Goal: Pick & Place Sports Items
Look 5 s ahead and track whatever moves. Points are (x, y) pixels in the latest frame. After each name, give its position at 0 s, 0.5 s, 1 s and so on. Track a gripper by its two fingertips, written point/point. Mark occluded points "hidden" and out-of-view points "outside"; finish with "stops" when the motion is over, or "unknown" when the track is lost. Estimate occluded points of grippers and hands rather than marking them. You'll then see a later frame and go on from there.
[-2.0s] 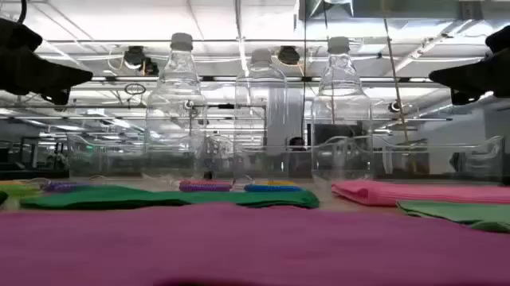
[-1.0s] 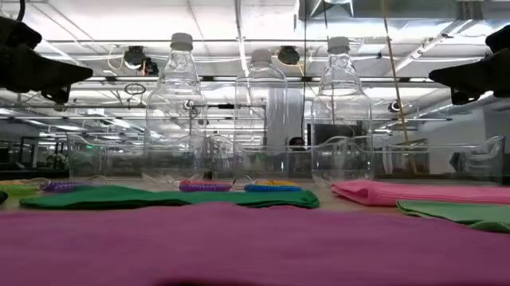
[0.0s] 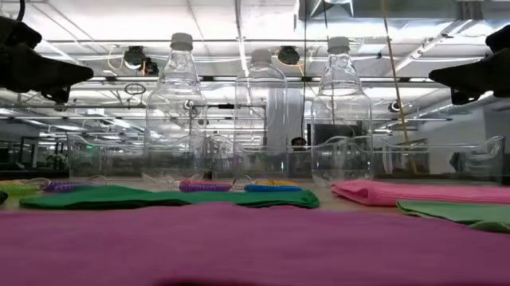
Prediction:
left gripper: (93, 71)/(92, 75) (93, 71)/(92, 75) (93, 66)/(91, 70) (91, 42)/(91, 49) (99, 38)/(99, 46) (135, 29)/(136, 37) (238, 10)/(236, 14) (378, 55)/(369, 64) (442, 130)/(430, 140) (405, 171)/(401, 175) (373, 183)/(369, 184)
right gripper: (429, 74)/(430, 78) (429, 74)/(430, 78) (428, 73)/(430, 77) (427, 67)/(428, 71) (428, 52)/(430, 56) outside outside outside outside outside outside

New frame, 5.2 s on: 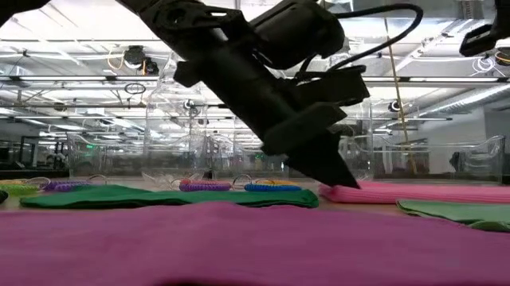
pink cloth: (427, 192) (424, 192) (422, 192) (422, 192) (422, 192) (422, 192) (426, 191) (435, 182) (446, 163) (438, 161) (421, 170)
left gripper: (360, 188)/(356, 188) (353, 189)/(349, 188) (348, 189)/(344, 188) (348, 189)/(344, 188) (348, 189)/(344, 188) (348, 189)/(344, 188) (348, 189)/(344, 188) (348, 189)/(344, 188) (349, 189)/(344, 188) (355, 187)/(342, 189) (358, 187)/(341, 189)
right gripper: outside outside outside outside outside outside outside outside (425, 97)/(430, 99) (385, 108)/(390, 111) (358, 118)/(363, 121)

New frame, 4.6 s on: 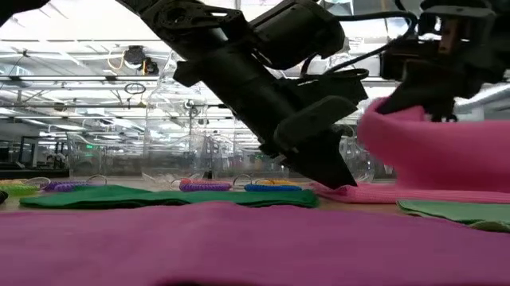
pink cloth: (436, 161) (417, 172) (416, 176) (404, 176) (393, 177) (387, 178) (385, 178) (381, 176) (378, 174) (374, 173) (374, 176)
dark green cloth: (166, 199) (166, 199) (166, 199) (152, 199) (142, 199) stops
blue coil keychain: (273, 188) (273, 188) (273, 188) (265, 188) (258, 188) stops
left gripper: (357, 187)/(341, 189) (358, 187)/(341, 189) (358, 187)/(341, 189) (350, 159)/(338, 162) (343, 129)/(336, 133) (341, 113)/(334, 118) (344, 111)/(337, 115) (363, 104)/(357, 109) (382, 97)/(377, 102) (387, 97)/(382, 102) (335, 124)/(329, 128)
right gripper: (375, 111)/(380, 114) (354, 119)/(359, 123) (375, 114)/(391, 79) (410, 127)/(420, 116) (434, 143)/(440, 150) (416, 151)/(424, 154) (399, 142)/(410, 146) (397, 128)/(405, 132) (394, 113)/(400, 118) (395, 100)/(399, 107) (411, 93)/(414, 106)

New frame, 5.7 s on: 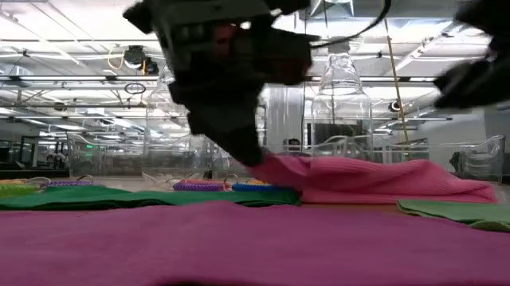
pink cloth: (373, 180) (373, 180) (370, 180) (364, 180) (363, 181) (363, 181) (363, 182) (368, 177) (392, 146) (417, 115) (438, 88)
dark green cloth: (142, 199) (142, 199) (139, 199) (135, 199) (133, 199) stops
light green cloth: (466, 214) (466, 214) (466, 214) (466, 214) (466, 214) (466, 214) (466, 214) (468, 215) (477, 217) (487, 218) (492, 219)
left gripper: (262, 161)/(254, 166) (257, 106)/(250, 110) (262, 95)/(255, 99) (263, 94)/(256, 98) (264, 94)/(257, 98) (266, 93)/(258, 97) (267, 93)/(260, 97) stops
right gripper: (435, 82)/(435, 105) (424, 169)/(432, 173) (386, 170)/(405, 173) (380, 171)/(408, 175) (426, 175)/(446, 182) (405, 174)/(423, 180) (385, 172)/(401, 178) (373, 163)/(386, 168) (395, 123)/(406, 126) (417, 82)/(425, 85) (438, 52)/(444, 54)

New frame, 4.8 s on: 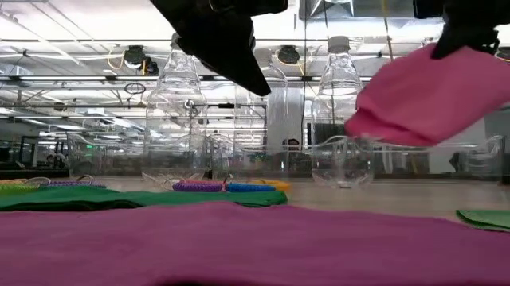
pink cloth: (432, 96) (446, 76) (441, 92) (409, 123) (388, 138) (390, 146) (399, 153) (409, 161) (423, 168) (430, 170) (429, 168)
left gripper: (271, 91)/(264, 96) (272, 94)/(265, 98) (278, 91)/(271, 95) (292, 85)/(284, 90) (295, 88)/(288, 93) stops
right gripper: (430, 57)/(437, 60) (449, 44)/(455, 46) (433, 65)/(438, 68) (400, 100)/(404, 102) (377, 114)/(381, 116) (377, 125)/(381, 127) (383, 135)/(387, 136) (395, 145)/(399, 147) (415, 157)/(419, 159) (420, 158)/(430, 159) (413, 144)/(429, 145)

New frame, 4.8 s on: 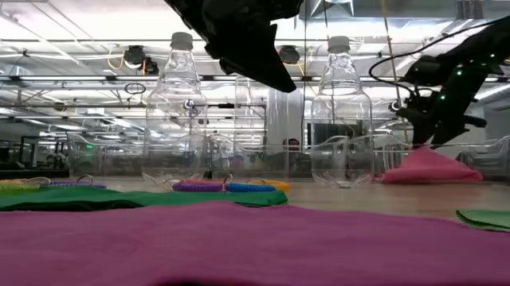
dark green cloth: (129, 199) (129, 199) (129, 199) (129, 199) (129, 199) (129, 199) (142, 199) (351, 202) (339, 193) (339, 193) (363, 194)
left gripper: (296, 87)/(289, 92) (296, 87)/(289, 92) (296, 90)/(289, 95) (296, 90)/(289, 95) (230, 100)/(221, 105) (120, 119)/(107, 123) (142, 199)/(131, 199) (323, 200)/(309, 203) (328, 192)/(315, 195) (323, 163)/(315, 166) (273, 192)/(263, 195)
right gripper: (414, 149)/(431, 149) (411, 137)/(425, 140) (414, 157)/(419, 158) (432, 157)/(437, 158) (410, 99)/(414, 101) (376, 17)/(378, 23) outside outside outside outside outside

